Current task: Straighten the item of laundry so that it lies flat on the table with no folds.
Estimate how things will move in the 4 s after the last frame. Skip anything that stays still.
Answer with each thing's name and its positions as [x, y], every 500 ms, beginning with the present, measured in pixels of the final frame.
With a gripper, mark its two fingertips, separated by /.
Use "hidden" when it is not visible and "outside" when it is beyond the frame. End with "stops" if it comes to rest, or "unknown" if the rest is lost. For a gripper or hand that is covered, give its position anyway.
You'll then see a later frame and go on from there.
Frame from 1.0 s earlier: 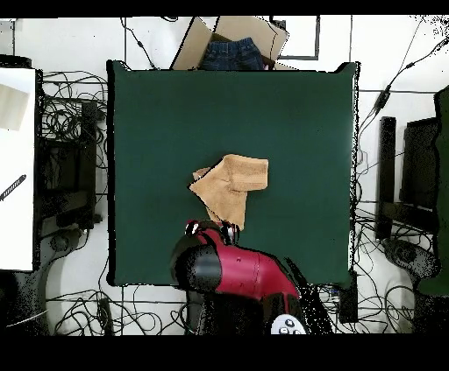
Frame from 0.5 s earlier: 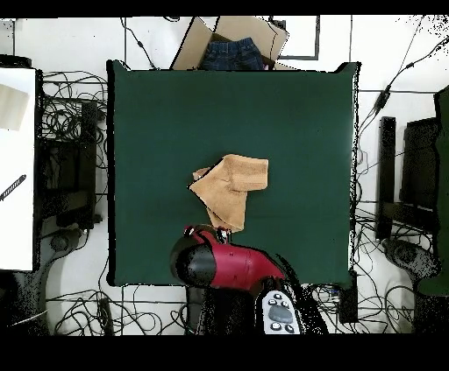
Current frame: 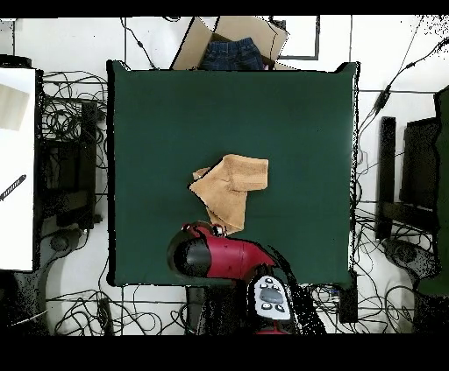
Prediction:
gripper: [198, 225]/[211, 224] [197, 215]/[211, 214] [198, 206]/[211, 205] [198, 206]/[211, 205] [196, 207]/[209, 206] [192, 205]/[204, 204] [192, 196]/[205, 195] [192, 193]/[206, 192] [197, 189]/[210, 189]

